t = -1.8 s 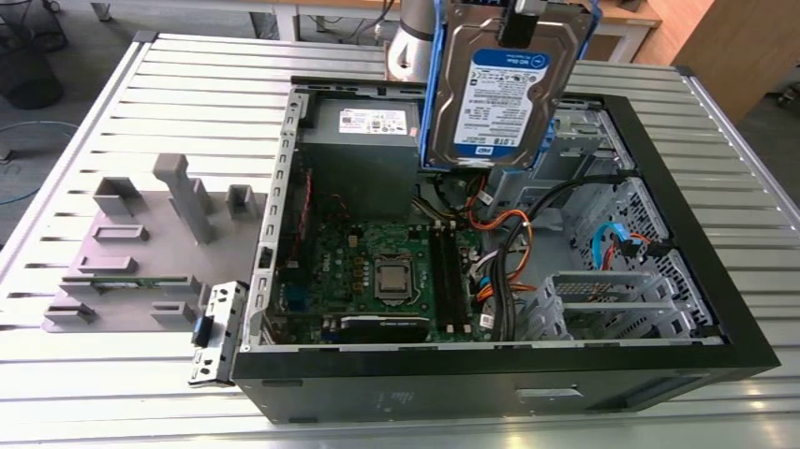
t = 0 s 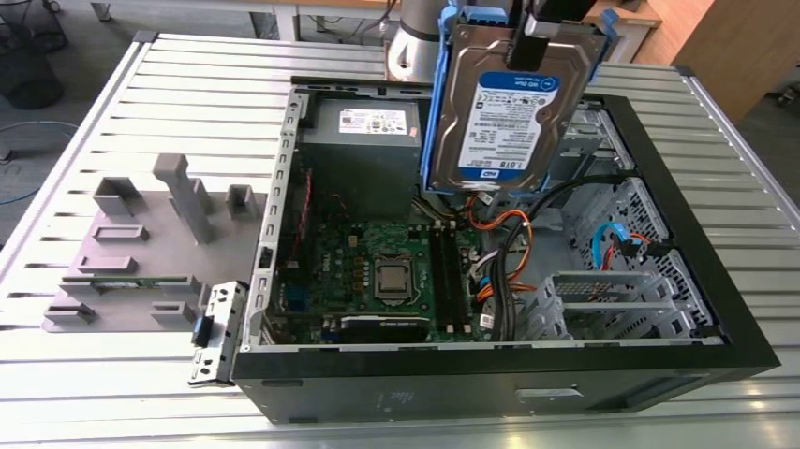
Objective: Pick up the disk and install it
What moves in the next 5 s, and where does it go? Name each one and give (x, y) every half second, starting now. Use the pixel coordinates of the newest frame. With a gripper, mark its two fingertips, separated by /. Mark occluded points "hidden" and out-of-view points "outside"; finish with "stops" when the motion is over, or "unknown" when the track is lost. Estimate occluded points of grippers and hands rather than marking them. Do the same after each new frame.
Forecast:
hard disk in blue caddy: (506, 109) (509, 116) (513, 124) (516, 133) (519, 142) (522, 150) (525, 160) (528, 167) (529, 169) (527, 163) (525, 158)
gripper: (512, 49)/(519, 66) (514, 56)/(522, 74) (517, 63)/(525, 82) (520, 71)/(528, 91) (524, 80)/(532, 101) (526, 88)/(535, 110) (529, 96)/(539, 119) (533, 105)/(542, 129) (533, 106)/(543, 130) (532, 102)/(541, 126) (530, 96)/(538, 121)

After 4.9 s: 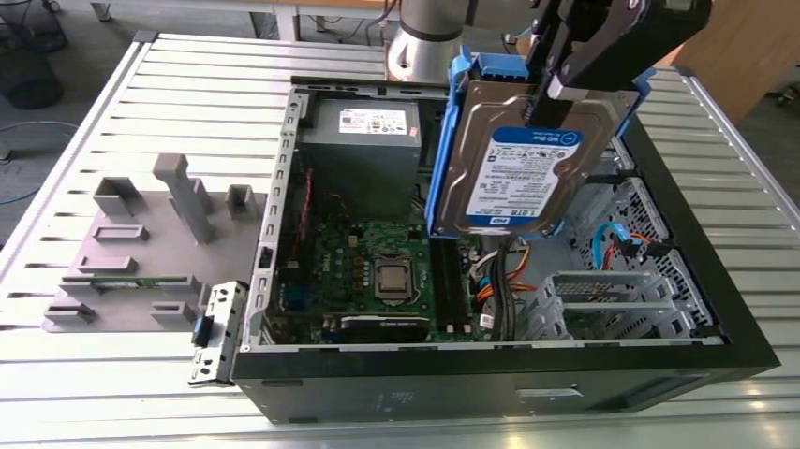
hard disk in blue caddy: (525, 157) (525, 160) (525, 163) (525, 165) (526, 170) (528, 178) (531, 186) (533, 194) (538, 200) (552, 201) (565, 203)
gripper: (530, 96)/(538, 121) (530, 97)/(538, 123) (531, 100)/(539, 127) (532, 103)/(540, 131) (534, 111)/(542, 139) (535, 120)/(544, 149) (537, 131)/(546, 161) (538, 138)/(547, 169) (547, 140)/(556, 170) (562, 142)/(571, 172) (578, 144)/(589, 174)

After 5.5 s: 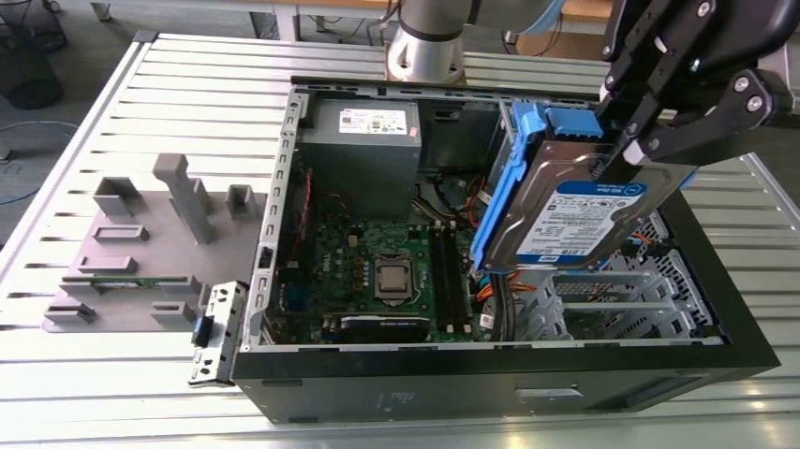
hard disk in blue caddy: (579, 203) (581, 203) (583, 208) (586, 213) (590, 218) (603, 220) (615, 221) (628, 222) (641, 224) (650, 226) (656, 227)
gripper: (594, 145)/(605, 175) (597, 145)/(609, 175) (598, 149)/(610, 179) (600, 156)/(612, 187) (606, 160)/(619, 191) (620, 163)/(632, 193) (634, 165)/(648, 195) (649, 167)/(664, 197) (665, 170)/(679, 200) (677, 173)/(692, 203) (681, 176)/(697, 206)

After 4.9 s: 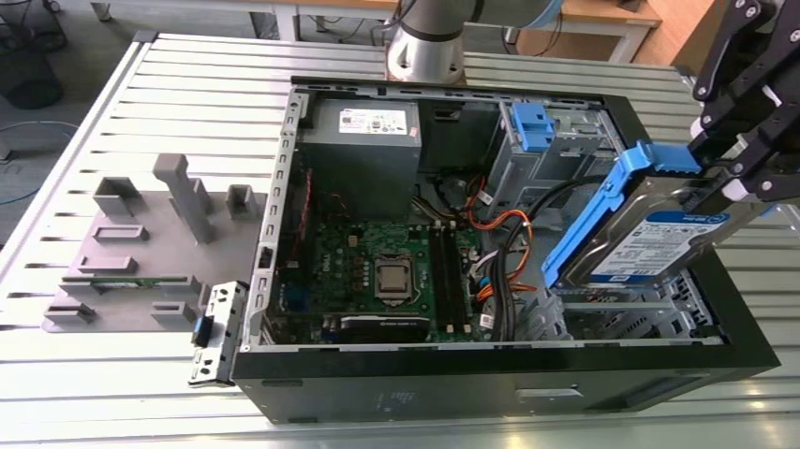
hard disk in blue caddy: (655, 227) (661, 229) (665, 232) (668, 233) (670, 235) (669, 236) (667, 237) (665, 239) (662, 241) (659, 243) (657, 245)
gripper: (680, 175)/(696, 205) (687, 178)/(703, 207) (692, 181)/(708, 210) (696, 183)/(712, 213) (697, 185)/(713, 214) (697, 187)/(712, 216) (694, 189)/(709, 219) (692, 191)/(708, 220) (691, 192)/(706, 221) (688, 195)/(703, 224) (686, 198)/(700, 226)

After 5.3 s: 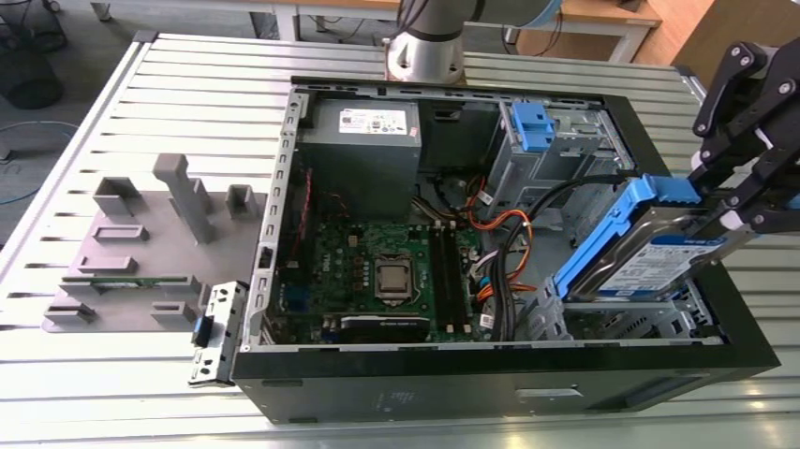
hard disk in blue caddy: (655, 246) (649, 251) (643, 257) (636, 261) (631, 264) (631, 264) (628, 267) (622, 271) (618, 274) (614, 278) (609, 282)
gripper: (681, 202)/(696, 230) (674, 209)/(688, 237) (667, 216)/(680, 244) (660, 223)/(673, 251) (655, 228)/(667, 255) (655, 228)/(667, 256) (653, 231)/(664, 258) (646, 237)/(657, 264) (640, 243)/(651, 269) (635, 249)/(645, 275) (629, 254)/(639, 280)

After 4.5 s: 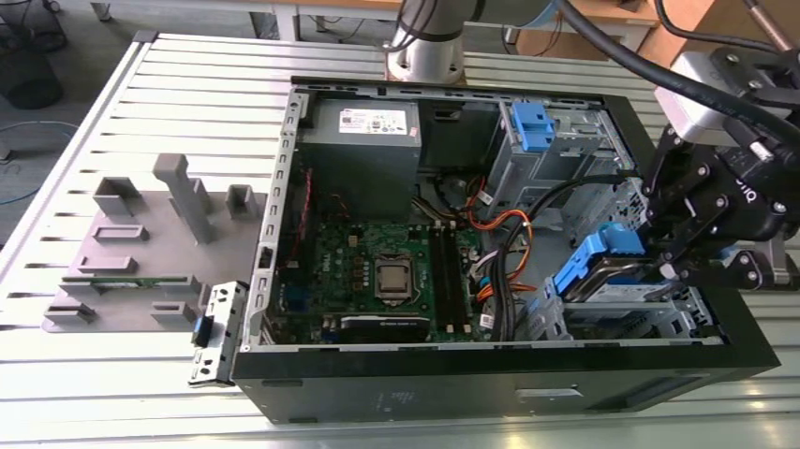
hard disk in blue caddy: (614, 278) (609, 282) (605, 286) (602, 287) (599, 289) (591, 297) (582, 304) stops
gripper: (635, 249)/(645, 275) (629, 254)/(639, 280) (624, 260)/(633, 286) (619, 265)/(628, 291) stops

